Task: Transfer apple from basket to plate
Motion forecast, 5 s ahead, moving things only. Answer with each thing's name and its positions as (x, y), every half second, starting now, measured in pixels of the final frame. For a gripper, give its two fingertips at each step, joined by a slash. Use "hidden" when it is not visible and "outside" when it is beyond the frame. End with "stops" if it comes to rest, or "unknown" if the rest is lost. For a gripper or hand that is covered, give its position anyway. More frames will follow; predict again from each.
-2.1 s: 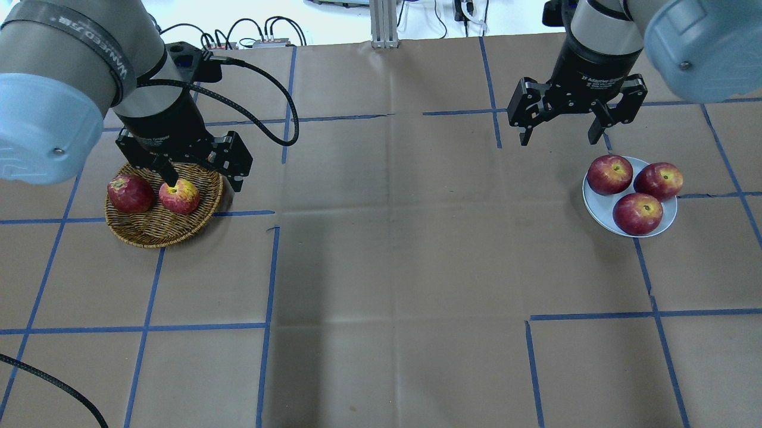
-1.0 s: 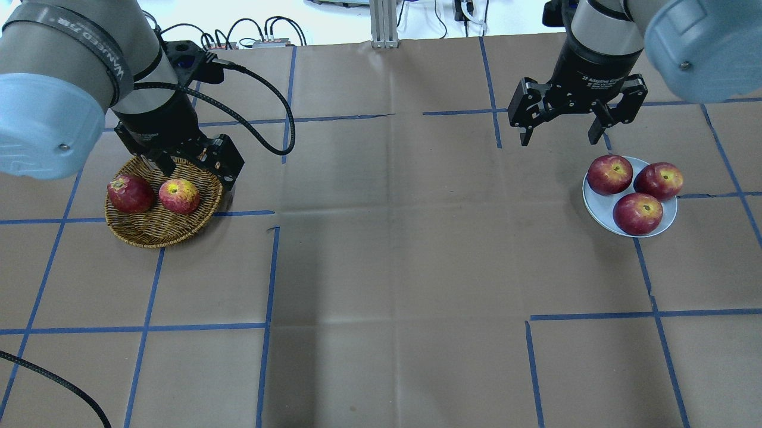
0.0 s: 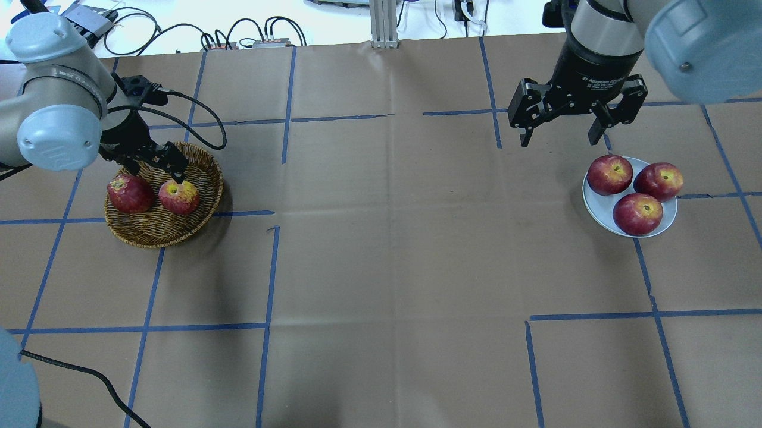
red apple with yellow top: (180, 196) (180, 196) (180, 197) (176, 188) (240, 188) (307, 189) (368, 191) (384, 202) stops
robot's left gripper: (138, 172)/(179, 180) (157, 185)/(195, 192) (165, 196)/(201, 203) (170, 189)/(194, 194) (204, 150)/(231, 153) (298, 166)/(326, 166) (355, 194)/(380, 192) (371, 206)/(396, 203) (368, 207)/(403, 204) (359, 194)/(400, 190) (297, 164)/(344, 163)

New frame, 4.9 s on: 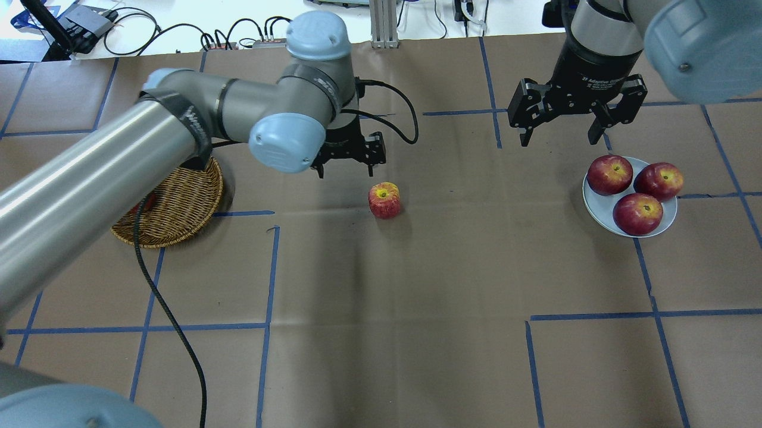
red apple with yellow top: (385, 200) (385, 200) (385, 200) (385, 200) (385, 200) (385, 200) (385, 200) (386, 201) (391, 173) (466, 136) (588, 121)
robot's left gripper: (320, 173)/(365, 171) (206, 155)/(264, 157) (120, 172)/(184, 182) (122, 193)/(184, 202) (123, 191)/(185, 201) (123, 186)/(185, 196) (123, 186)/(185, 195) (122, 185)/(184, 195) (119, 183)/(182, 193) stops
robot's right gripper: (526, 140)/(589, 139) (525, 136)/(588, 135) (483, 125)/(543, 128) (383, 131)/(436, 136) (362, 155)/(409, 159) (366, 175)/(409, 179) (370, 192)/(411, 196) (372, 195)/(408, 199) (375, 175)/(401, 179) (437, 130)/(468, 133) (569, 117)/(603, 117)

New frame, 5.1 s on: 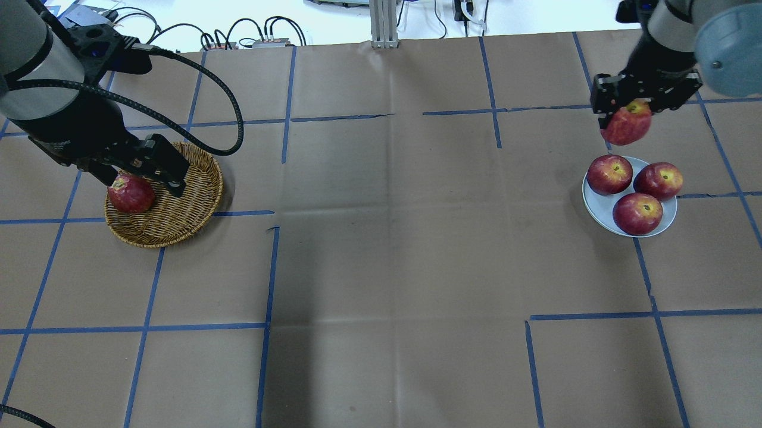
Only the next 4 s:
red apple with yellow top: (626, 122) (666, 151) (663, 163) (656, 172) (649, 174) stops
robot's right gripper: (604, 122)/(638, 121) (649, 148)/(680, 146) (640, 165)/(669, 163) (637, 168)/(667, 166) (633, 163)/(680, 160) (632, 129)/(684, 124) (564, 120)/(626, 122) (529, 137)/(593, 136) (526, 145)/(589, 143)

